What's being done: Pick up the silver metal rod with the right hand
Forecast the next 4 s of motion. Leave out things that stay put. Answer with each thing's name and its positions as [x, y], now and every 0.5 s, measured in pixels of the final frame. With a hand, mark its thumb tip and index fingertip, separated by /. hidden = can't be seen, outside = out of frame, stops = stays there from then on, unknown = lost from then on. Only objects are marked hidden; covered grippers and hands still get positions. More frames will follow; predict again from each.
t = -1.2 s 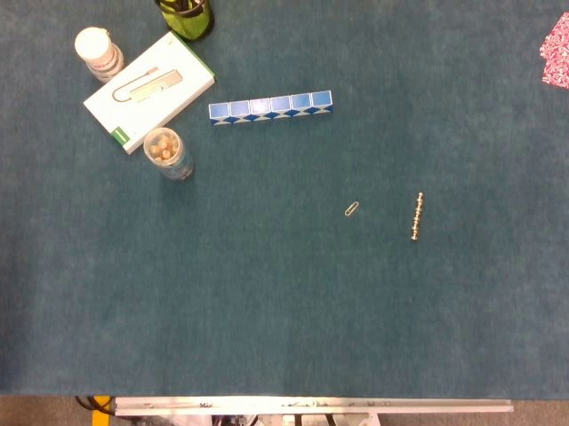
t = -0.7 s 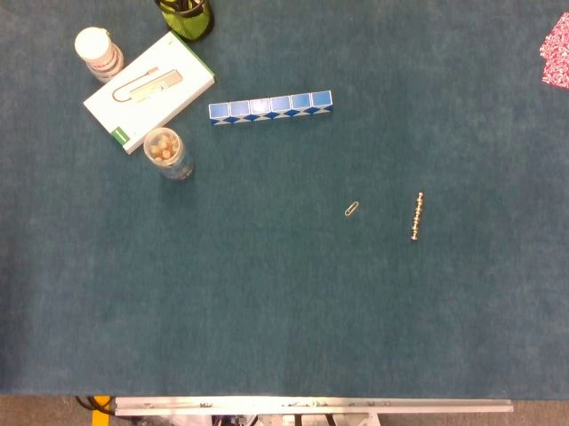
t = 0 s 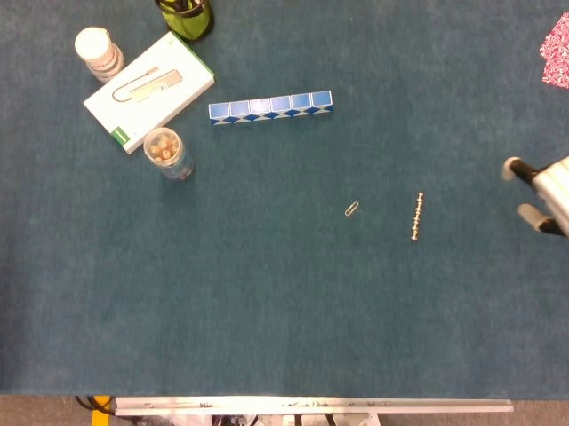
silver beaded metal rod: [417, 216] [417, 216] [417, 216] [417, 216] [418, 216] [417, 216] [414, 216] [400, 208] [384, 196]
silver robot hand: [522, 209]/[508, 176] [470, 204]/[455, 184] [442, 207]/[428, 194] [431, 207]/[420, 197] [425, 206]/[417, 198] [423, 205]/[415, 198] [420, 204]/[413, 198] [407, 195]/[400, 190] [392, 185]/[385, 178]

